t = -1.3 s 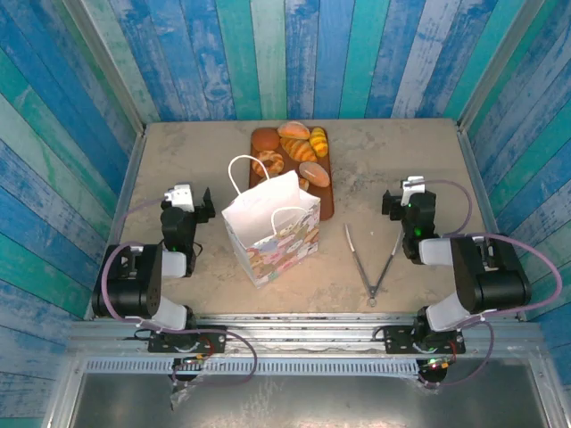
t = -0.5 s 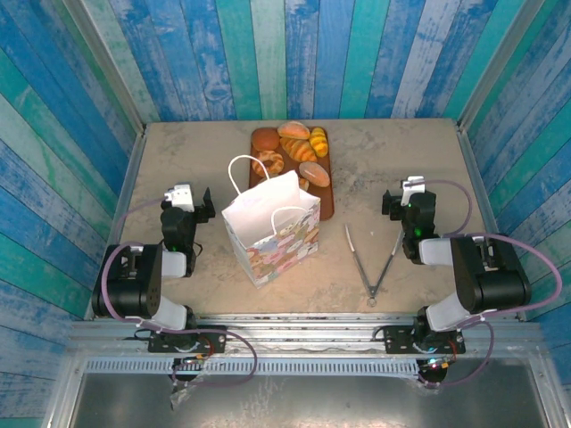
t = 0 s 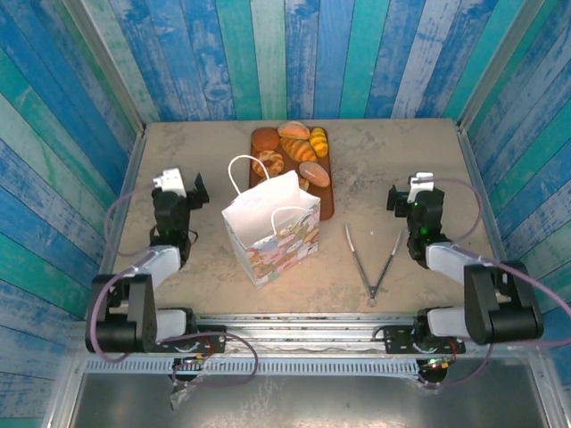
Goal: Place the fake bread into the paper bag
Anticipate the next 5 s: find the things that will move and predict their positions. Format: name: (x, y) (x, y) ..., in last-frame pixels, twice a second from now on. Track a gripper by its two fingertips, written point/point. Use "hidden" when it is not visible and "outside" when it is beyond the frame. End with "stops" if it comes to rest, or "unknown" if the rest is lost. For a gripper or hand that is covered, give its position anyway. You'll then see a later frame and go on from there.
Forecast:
paper bag: (272, 229) (272, 229) (272, 229) (272, 229) (272, 229) (272, 229) (253, 200) (234, 170) (218, 157) (206, 168) (203, 172)
robot's left gripper: (169, 181)/(199, 176) (150, 143)/(182, 132) (167, 143)/(201, 144) (220, 168)/(246, 177) (226, 191)/(250, 200) (239, 193)/(251, 198) (245, 193)/(245, 193) (212, 157)/(213, 157) (174, 146)/(174, 146) (161, 160)/(161, 160) (173, 167)/(173, 167)
robot's right gripper: (395, 187)/(428, 187) (410, 174)/(447, 176) (401, 189)/(437, 190) (397, 192)/(432, 192) (395, 193)/(430, 193) (395, 193)/(430, 194) (396, 193)/(431, 194) (402, 185)/(438, 186) (397, 200)/(432, 201) (367, 244)/(399, 243) (363, 265)/(396, 263)

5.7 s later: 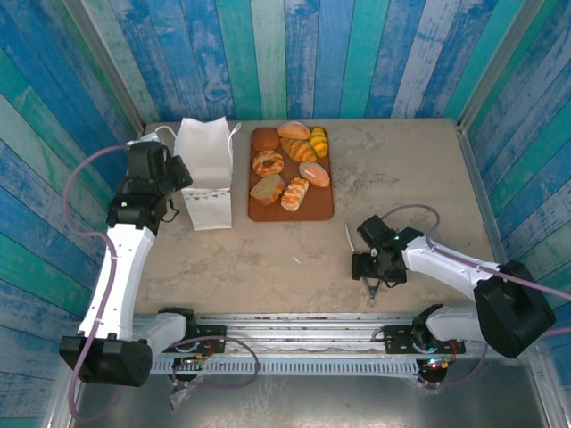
paper bag: (204, 173) (204, 172) (205, 171) (209, 173) (213, 176) (215, 180) (212, 183) stops
metal tongs: (373, 263) (372, 262) (373, 255) (363, 221) (334, 220) (321, 213) (312, 208) (310, 206) (314, 205) (327, 198) (337, 185)
braided orange bread: (294, 193) (294, 193) (294, 193) (294, 193) (294, 193) (294, 193) (294, 193) (295, 193) (299, 189) (308, 178) (314, 158)
robot's left gripper: (175, 165)/(175, 165) (175, 164)/(175, 164) (175, 164)/(175, 164) (177, 166)/(178, 166) (184, 170)/(184, 170) (186, 169)/(189, 168) (185, 170)/(192, 167) (175, 177)/(191, 169) (153, 174)/(186, 159) (146, 173)/(175, 157) (167, 184)/(185, 169)
robot's right gripper: (355, 274)/(387, 277) (358, 268)/(386, 271) (365, 261)/(382, 263) (358, 220)/(374, 221) (327, 226)/(342, 228) (318, 221)/(333, 224) (306, 214)/(322, 217) (304, 213)/(316, 216) (310, 211)/(319, 213) (323, 204)/(332, 205) (333, 194)/(343, 194)

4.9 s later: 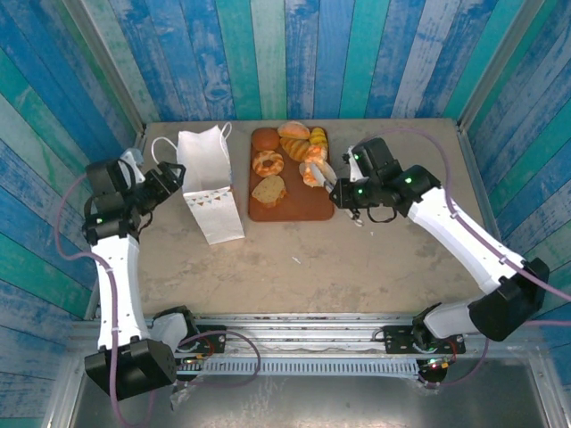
metal tongs: (336, 191) (332, 168) (294, 163) (251, 166) (226, 177) (229, 182) (235, 180) (239, 178) (246, 167) (291, 159) (312, 183)
braided orange bread: (314, 166) (303, 133) (254, 122) (209, 128) (190, 146) (196, 154) (206, 154) (211, 183) (211, 190) stops
robot's left gripper: (163, 185)/(183, 168) (173, 176)/(183, 167) (177, 177)/(181, 173) (179, 177)/(182, 174) (180, 177)/(183, 175) (180, 177)/(182, 176) (180, 178)/(181, 177) (180, 179)/(181, 178) (177, 181)/(184, 175) (166, 180)/(182, 168) (152, 179)/(177, 165)
robot's right gripper: (331, 197)/(341, 197) (333, 175)/(343, 173) (300, 165)/(311, 161) (246, 180)/(256, 174) (223, 186)/(234, 180) (229, 192)/(240, 187) (234, 188)/(247, 182) (234, 188)/(250, 182) (235, 180)/(251, 173) (282, 163)/(298, 158) (309, 193)/(324, 191)

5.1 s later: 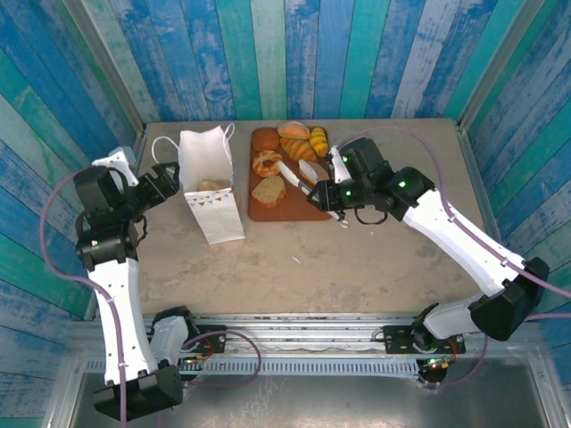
metal tongs: (315, 190) (308, 198) (302, 190) (301, 196) (307, 194) (319, 186) (330, 179) (323, 175) (304, 167) (271, 162) (244, 157)
bread slice: (269, 191) (269, 191) (269, 191) (269, 190) (275, 184) (285, 175) (295, 165) (284, 158) (259, 146) (224, 137) (202, 133)
robot's left gripper: (151, 179)/(177, 165) (152, 184)/(179, 172) (152, 186)/(179, 174) (152, 188)/(180, 176) (151, 187)/(177, 173) (145, 182)/(171, 165) (162, 188)/(181, 171) (173, 182)/(185, 169) (176, 178)/(183, 171) stops
robot's right gripper: (309, 198)/(324, 196) (306, 205)/(319, 203) (300, 196)/(312, 194) (297, 203)/(305, 202) (301, 204)/(308, 203) (312, 194)/(318, 193) (326, 186)/(333, 184) (322, 188)/(329, 185) (303, 174)/(310, 170) (275, 172)/(282, 166) (242, 168)/(249, 163)

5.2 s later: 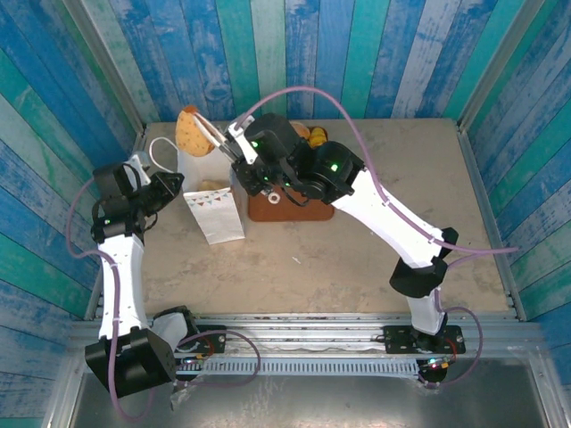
metal tongs: (234, 155) (235, 171) (238, 181) (239, 182) (241, 177) (270, 170) (333, 174) (352, 180) (344, 182) (340, 180) (335, 182)
bread slice: (194, 132) (200, 153) (204, 168) (204, 174) hidden hidden hidden hidden hidden hidden hidden
robot's left gripper: (178, 180)/(182, 176) (178, 183)/(182, 180) (177, 184)/(181, 181) (177, 184)/(181, 181) (177, 184)/(182, 180) (174, 184)/(184, 175) (167, 180)/(182, 168) (168, 182)/(187, 166) stops
robot's right gripper: (234, 167)/(241, 161) (232, 180)/(239, 175) (238, 191)/(245, 187) (236, 193)/(247, 185) (236, 191)/(248, 182) (258, 173)/(272, 164) (329, 179)/(344, 172) (349, 189)/(365, 181) (339, 194)/(352, 182) (339, 190)/(352, 178) (335, 191)/(348, 178)

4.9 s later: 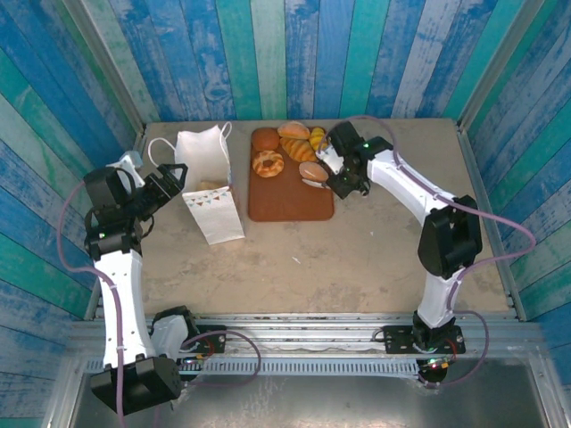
metal tongs: (335, 182) (334, 181) (334, 180) (336, 181) (325, 205) (304, 207) (268, 195) (235, 181) (222, 176) stops
oval floured bread roll: (314, 174) (314, 173) (312, 172) (310, 162) (296, 177) (268, 174) (231, 160) (201, 145) (193, 142) hidden hidden
robot's left gripper: (166, 184)/(185, 167) (165, 184)/(185, 168) (163, 185)/(183, 167) (159, 186)/(181, 166) (159, 189)/(179, 172) (159, 182)/(180, 168) (168, 174)/(181, 167) (172, 171)/(178, 167) stops
robot's right gripper: (336, 191)/(349, 178) (335, 194)/(347, 182) (336, 190)/(345, 182) (337, 188)/(348, 181) (323, 214)/(334, 209) (310, 220)/(321, 216) (266, 204)/(277, 201) (230, 190)/(241, 187) (218, 184)/(229, 181) (218, 187)/(230, 183) (218, 186)/(235, 180)

